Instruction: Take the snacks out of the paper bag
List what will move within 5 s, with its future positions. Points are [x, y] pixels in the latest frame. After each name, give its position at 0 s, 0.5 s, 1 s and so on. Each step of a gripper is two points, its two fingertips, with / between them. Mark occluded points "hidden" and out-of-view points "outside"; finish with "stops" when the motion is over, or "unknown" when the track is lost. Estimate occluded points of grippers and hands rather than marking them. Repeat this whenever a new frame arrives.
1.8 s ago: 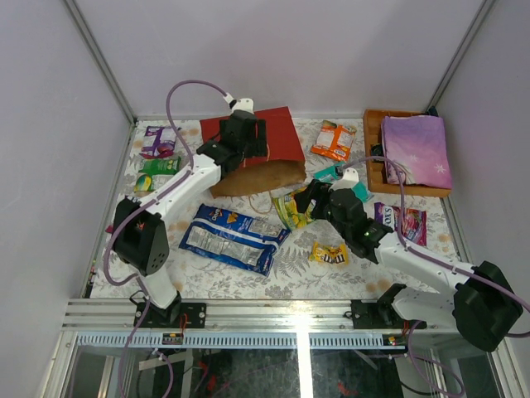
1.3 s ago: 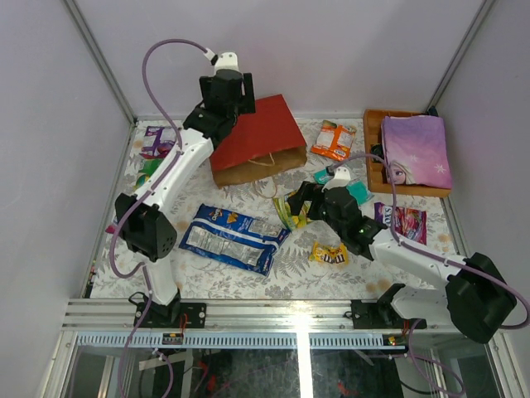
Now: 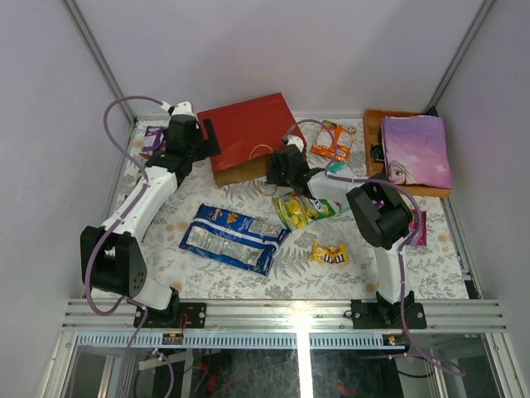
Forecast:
red paper bag: [253, 138] [253, 138] [249, 139] [249, 143] [239, 127] [237, 126] [237, 126] [238, 127] [238, 127] [237, 125] [237, 123]
robot's left gripper: [191, 149]/[215, 143] [184, 150]/[208, 143] [183, 151]/[207, 143] [185, 149]/[209, 141] [185, 142]/[210, 133] [183, 138]/[209, 128] [185, 144]/[210, 133] [183, 153]/[207, 141] [174, 165]/[192, 148] [175, 169]/[191, 151] [172, 170]/[187, 152]
robot's right gripper: [268, 176]/[281, 177] [273, 182]/[281, 181] [270, 185]/[270, 185] [260, 174]/[260, 174] [247, 144]/[247, 144] [244, 118]/[244, 118] [238, 127]/[260, 125] [265, 159]/[287, 155] [261, 181]/[280, 185] [261, 159]/[278, 168] [255, 147]/[273, 153]

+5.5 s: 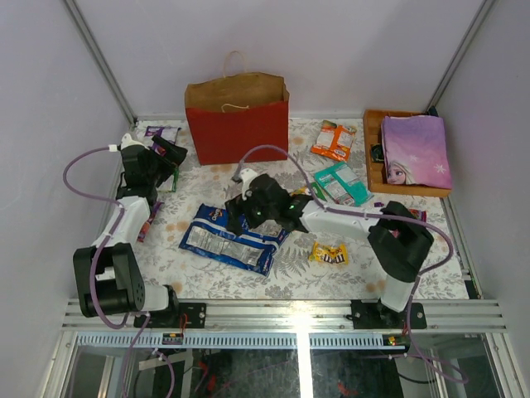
blue chip bag: [234, 239] [233, 238] [227, 235] [222, 236] [228, 239] [218, 233] [213, 228] stops
yellow-green candy bag: [303, 206] [303, 206] [303, 206] [303, 206] [303, 206] [303, 206] [303, 206] [302, 207] [293, 196] [285, 183] [284, 182]
robot's left gripper: [169, 166]/[185, 148] [169, 164]/[184, 146] [166, 165]/[181, 147] [160, 164]/[175, 145] [161, 164]/[176, 145] [162, 165]/[177, 146] [162, 165]/[177, 146] [164, 165]/[179, 147] [168, 164]/[184, 146] [169, 160]/[183, 142] [177, 150]/[194, 135]
robot's right gripper: [227, 227]/[246, 214] [207, 236]/[223, 222] [200, 234]/[216, 219] [210, 248]/[224, 227] [247, 246]/[260, 233] [247, 248]/[258, 239] [243, 242]/[262, 229] [290, 210]/[315, 204] [287, 207]/[312, 203] [274, 190]/[299, 191] [289, 178]/[316, 174]

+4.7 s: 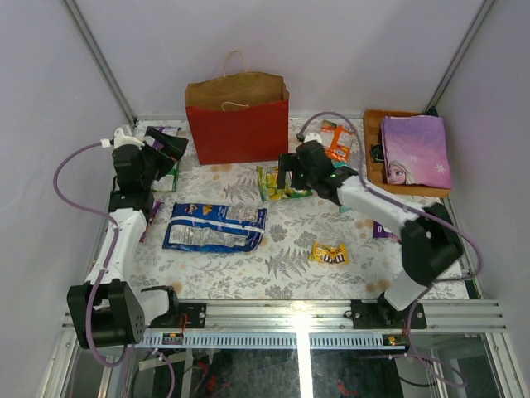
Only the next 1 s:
robot's right gripper: [277, 180]/[304, 180] [314, 195]/[342, 193] [324, 193]/[353, 194]

